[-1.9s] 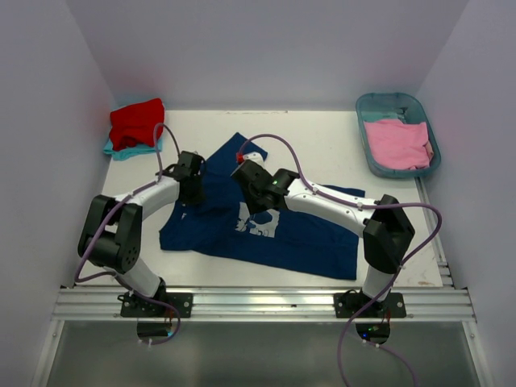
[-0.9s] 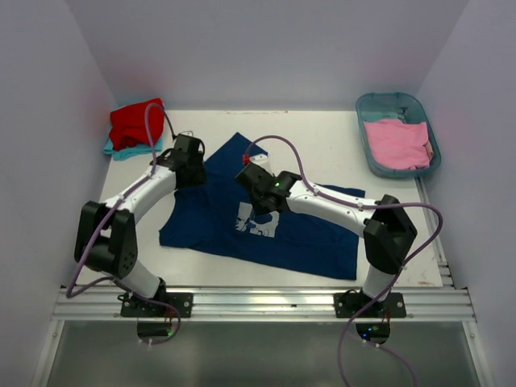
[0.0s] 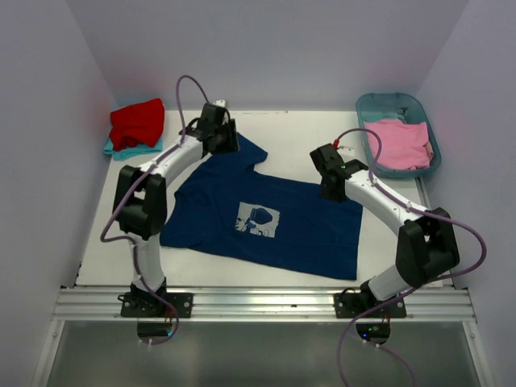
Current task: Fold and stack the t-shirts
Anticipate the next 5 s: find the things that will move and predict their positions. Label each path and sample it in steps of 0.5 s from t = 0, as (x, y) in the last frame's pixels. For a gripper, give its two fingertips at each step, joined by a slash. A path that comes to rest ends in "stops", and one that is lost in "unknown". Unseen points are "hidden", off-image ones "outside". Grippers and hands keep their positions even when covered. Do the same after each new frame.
robot's left gripper: (226, 150)/(238, 148) (227, 143)/(241, 142) (229, 124)/(246, 124) (225, 132)/(241, 133) (233, 135)/(234, 136) (226, 142)/(226, 142) (209, 135)/(209, 135) (198, 138)/(198, 138) (186, 136)/(186, 136) stops
robot's right gripper: (329, 197)/(333, 198) (320, 194)/(328, 195) (321, 197)/(329, 197) (321, 197)/(328, 197) (325, 198)/(325, 198) (335, 188)/(340, 189) (355, 187)/(369, 194) (358, 190)/(370, 197) (349, 183)/(359, 189) (344, 173)/(352, 177) (344, 181)/(351, 185)

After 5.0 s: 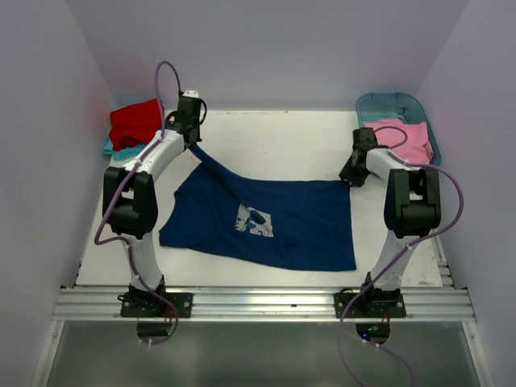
navy blue printed t-shirt: (257, 214) (258, 214) (262, 201) (262, 202) (264, 207) (265, 211) (265, 215) stops
robot's left gripper: (187, 137)/(187, 137) (188, 139)/(188, 139) (189, 134)/(189, 134) (185, 138)/(185, 138) (182, 154)/(182, 154) (182, 185)/(182, 185) (177, 193)/(177, 193) (180, 206)/(182, 205) (172, 198)/(194, 193) (201, 186)/(201, 186) (202, 206)/(202, 206)
robot's right gripper: (344, 181)/(351, 185) (349, 179)/(349, 179) (354, 149)/(354, 149) (355, 160)/(355, 160) (359, 175)/(359, 175) (363, 182)/(363, 182) (365, 188)/(365, 188) (364, 193)/(368, 196) (367, 183)/(371, 185) (346, 185)/(346, 185) (338, 196)/(338, 196)

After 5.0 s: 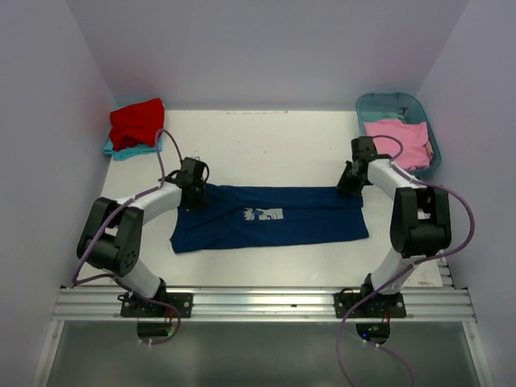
navy blue printed t-shirt: (266, 216) (267, 212) (267, 196) (269, 192) (269, 191) (264, 198) (261, 208) stops
robot's left gripper: (202, 207)/(202, 207) (206, 197)/(206, 197) (218, 160)/(218, 160) (228, 151)/(228, 151) (231, 149)/(231, 149) (244, 141)/(244, 141) (254, 139)/(254, 139) (238, 106)/(240, 105) (207, 155)/(221, 153) (191, 188)/(206, 187) (190, 198)/(207, 196)
robot's right gripper: (339, 195)/(339, 195) (334, 203)/(334, 203) (338, 216)/(338, 216) (333, 228)/(333, 228) (326, 240)/(326, 240) (289, 259)/(289, 259) (270, 279)/(270, 279) (242, 263)/(253, 260) (283, 228)/(303, 229) (293, 257)/(303, 258) (286, 262)/(293, 264)

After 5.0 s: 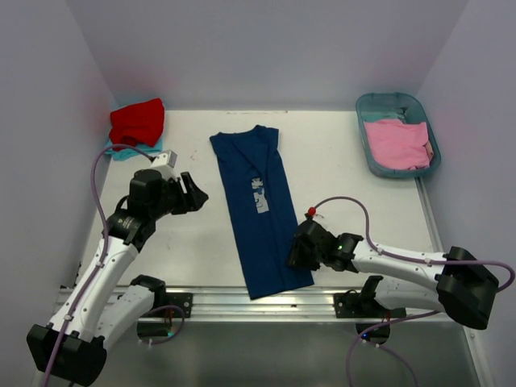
robot's left gripper: (191, 198)/(207, 196) (189, 201)/(205, 199) (189, 205)/(204, 203) (189, 207)/(204, 205) (191, 208)/(206, 207) (224, 215)/(224, 215) (268, 272)/(268, 272) (269, 286)/(269, 286) (271, 253)/(271, 253) (259, 147)/(259, 147) (256, 143)/(270, 145)
robot's right gripper: (286, 262)/(294, 264) (288, 263)/(288, 263) (282, 265)/(282, 265) (268, 268)/(268, 268) (252, 273)/(262, 272) (267, 253)/(267, 253) (288, 248)/(288, 248) (291, 247)/(291, 247) (292, 248)/(292, 248) (284, 252)/(284, 252) (276, 255)/(283, 255)

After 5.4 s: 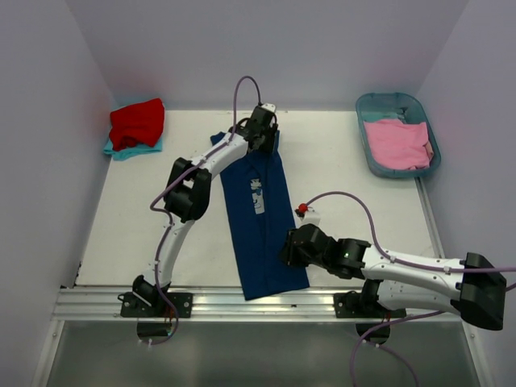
robot's left gripper: (256, 145)/(269, 148) (259, 150)/(267, 152) (256, 149)/(268, 153) (254, 149)/(265, 152) (259, 151)/(260, 151) (248, 149)/(248, 149) (240, 163)/(240, 163) (216, 183)/(232, 178) (238, 160)/(239, 160) (223, 164)/(223, 164) (223, 165)/(223, 165)
robot's right gripper: (278, 256)/(283, 256) (280, 255)/(282, 255) (282, 256)/(283, 256) (283, 256)/(283, 256) (283, 256)/(283, 256) (285, 257)/(285, 257) (286, 258)/(286, 258) (288, 260)/(289, 260) (286, 242)/(286, 242) (284, 185)/(284, 185) (283, 186)/(283, 186)

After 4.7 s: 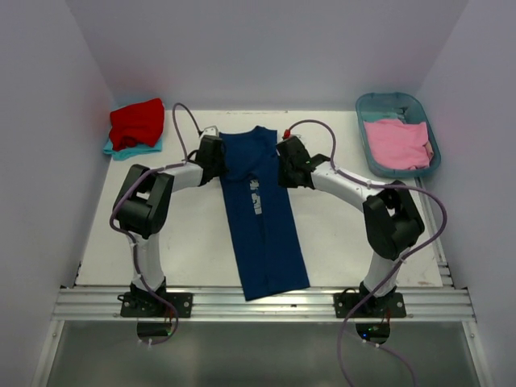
navy blue printed t-shirt: (259, 211) (258, 204) (258, 201) (258, 201) (258, 201) (258, 201) (258, 199) (257, 189) (256, 178) (256, 174) (256, 171)
robot's left gripper: (223, 169)/(223, 169) (228, 156)/(228, 156) (221, 171)/(230, 170) (223, 260)/(236, 259) (222, 277)/(234, 275) (230, 277)/(232, 277) (230, 274)/(230, 274) (228, 251)/(228, 251) (227, 218)/(227, 218) (224, 201)/(224, 201) (232, 178)/(232, 178)
robot's right gripper: (282, 183)/(282, 183) (288, 191)/(288, 191) (290, 211)/(302, 211) (286, 259)/(300, 259) (283, 273)/(294, 273) (286, 273)/(289, 274) (289, 272)/(289, 272) (284, 247)/(284, 247) (285, 219)/(285, 219) (279, 201)/(279, 201) (280, 184)/(280, 184)

